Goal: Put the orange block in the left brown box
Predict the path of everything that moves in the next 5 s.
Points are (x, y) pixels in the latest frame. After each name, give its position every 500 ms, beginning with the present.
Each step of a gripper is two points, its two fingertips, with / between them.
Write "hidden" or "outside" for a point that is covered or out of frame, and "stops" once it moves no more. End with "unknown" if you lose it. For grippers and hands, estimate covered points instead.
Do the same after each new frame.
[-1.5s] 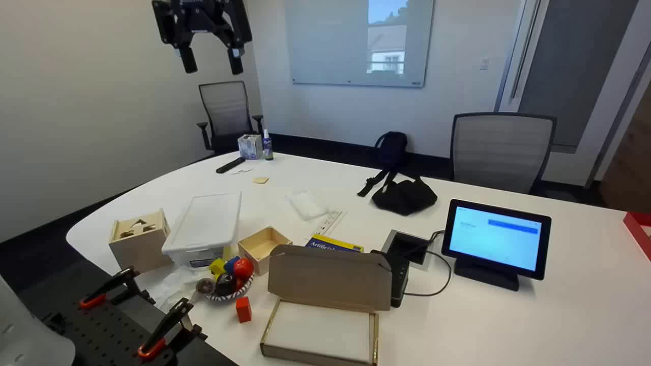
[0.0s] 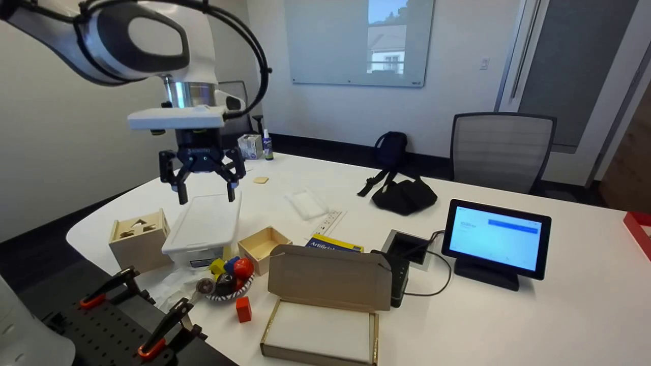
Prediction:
orange block: (243, 309) (243, 309) (243, 309) (243, 309) (243, 309) (243, 309) (243, 309) (245, 308) (248, 296) (251, 283) (231, 255)
gripper: (232, 200)/(187, 202) (244, 227)/(203, 232) (249, 264)/(210, 270) (246, 287)/(206, 293) (257, 296)/(219, 304) (261, 296)/(226, 304) (260, 303)/(226, 312) (257, 305)/(239, 311) (254, 305)/(242, 309) (258, 286)/(246, 290) (248, 245)/(235, 248)

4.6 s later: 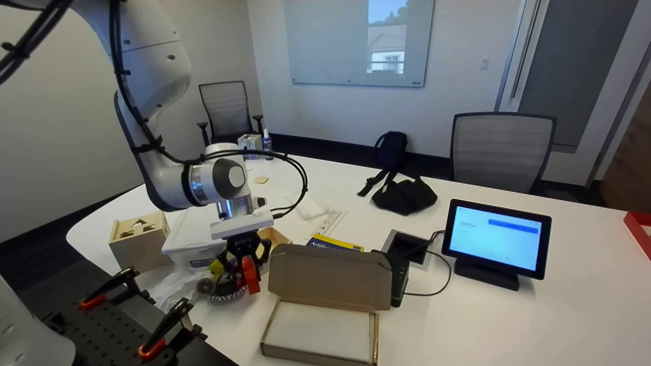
orange block: (251, 281) (226, 248) (201, 216) (177, 187) (169, 195) (157, 203) (146, 210) (143, 217) (145, 221) stops
gripper: (259, 279)/(247, 283) (241, 238)/(229, 241) (206, 202)/(194, 205) (183, 183)/(171, 186) (175, 192)/(163, 194) (162, 200)/(151, 202) (151, 207)/(139, 210) (149, 214)/(137, 216) (149, 219)/(137, 222) stops

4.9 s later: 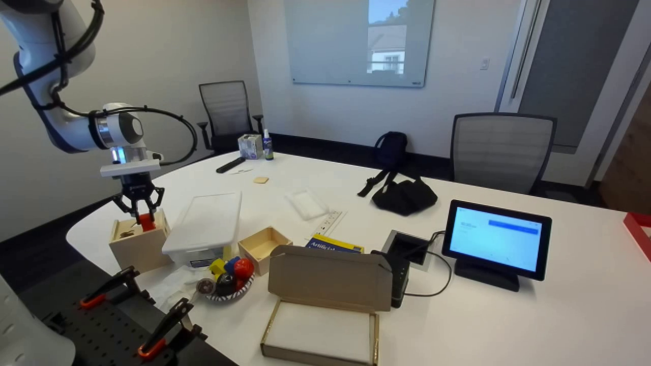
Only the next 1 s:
gripper: (152, 221)/(141, 223) (156, 221)/(137, 225) (163, 210)/(132, 217)

